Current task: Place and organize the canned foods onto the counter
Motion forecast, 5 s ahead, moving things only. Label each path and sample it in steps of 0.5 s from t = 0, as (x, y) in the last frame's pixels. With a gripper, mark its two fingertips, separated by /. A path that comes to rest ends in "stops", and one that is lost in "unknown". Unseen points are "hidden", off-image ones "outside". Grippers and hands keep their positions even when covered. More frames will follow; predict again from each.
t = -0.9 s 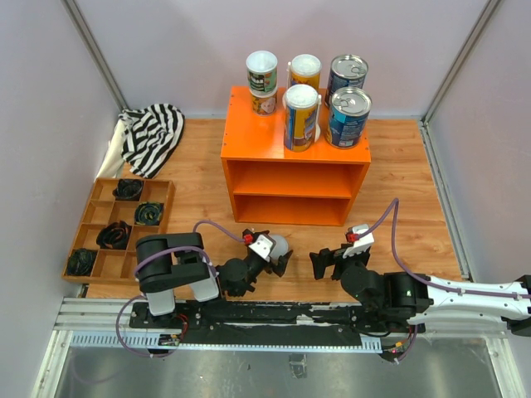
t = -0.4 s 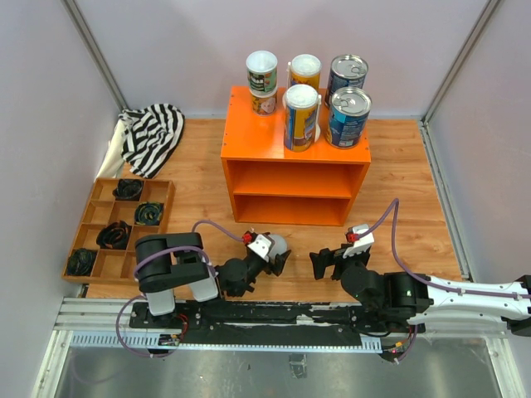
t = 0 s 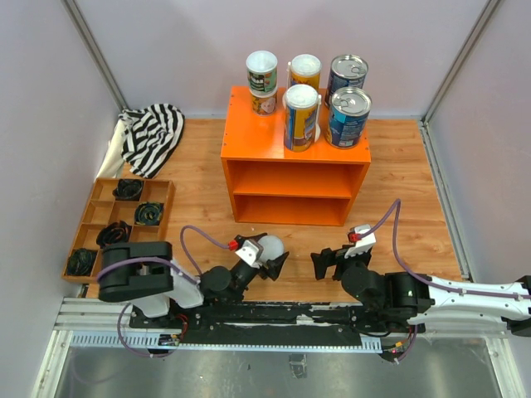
short green and orange can with white lid: (270, 250) (267, 230) (263, 197) (262, 144) (258, 117) (257, 115) (258, 123) stops
robot's left gripper: (269, 235)/(289, 250) (265, 210)/(289, 223) (253, 177)/(283, 189) (252, 131)/(288, 143) (245, 92)/(279, 102) (243, 93)/(274, 101) (248, 105)/(277, 113) (246, 105)/(275, 113) (242, 101)/(276, 110) (240, 98)/(276, 107) (207, 91)/(246, 99)

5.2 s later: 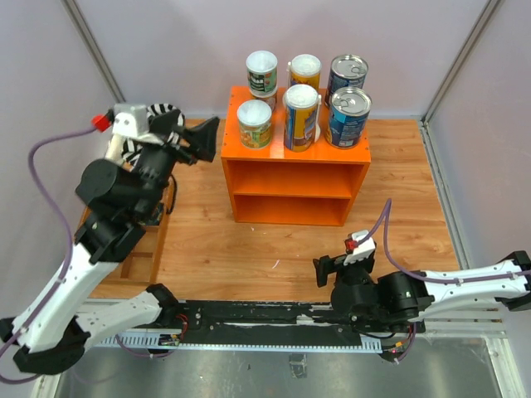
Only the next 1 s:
robot's left gripper: (180, 110)/(217, 115) (182, 187)/(211, 185) (183, 208)/(209, 203)
robot's right gripper: (315, 259)/(346, 249) (348, 245)/(382, 242) (351, 239)/(386, 239)

